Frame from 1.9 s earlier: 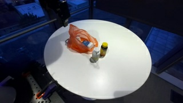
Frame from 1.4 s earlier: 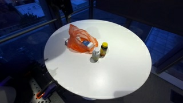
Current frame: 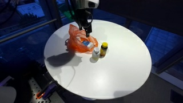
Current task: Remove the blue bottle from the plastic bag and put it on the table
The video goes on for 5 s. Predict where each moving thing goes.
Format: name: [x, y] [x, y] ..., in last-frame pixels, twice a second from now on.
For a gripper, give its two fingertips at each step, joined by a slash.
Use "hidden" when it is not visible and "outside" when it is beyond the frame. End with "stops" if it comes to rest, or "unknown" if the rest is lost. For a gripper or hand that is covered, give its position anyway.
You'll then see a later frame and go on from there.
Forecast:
gripper: [87, 37]/[81, 31] [88, 39]/[83, 33] [89, 41]/[84, 34] [87, 44]/[84, 37] [88, 43]/[86, 36] [88, 44]/[87, 36] [87, 44]/[85, 37] [87, 46]/[86, 39] [87, 46]/[87, 39] [86, 47]/[86, 39] [86, 49]/[87, 41]

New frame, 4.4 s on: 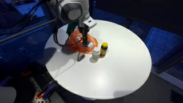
blue bottle with white cap: [88, 44] [88, 44] [88, 45] [88, 45] [87, 45] [87, 45] [86, 44] [86, 41] [85, 37] [86, 36] [84, 42]
gripper: [86, 46]/[86, 39] [86, 48]/[87, 41] [86, 49]/[88, 42] [87, 49]/[89, 42] [87, 49]/[90, 42] [86, 50]/[89, 43] [87, 50]/[89, 45] [87, 47]/[89, 42] [88, 40]/[90, 35] [89, 40]/[91, 35] [88, 46]/[89, 40]

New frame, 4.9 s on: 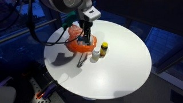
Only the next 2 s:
blue bottle with white cap: [85, 41] [82, 49] [80, 55] [79, 59] [79, 59]
gripper: [89, 45]/[89, 39] [87, 54]/[87, 47] [85, 60]/[84, 53] [83, 63]/[82, 56] [85, 57]/[83, 48]

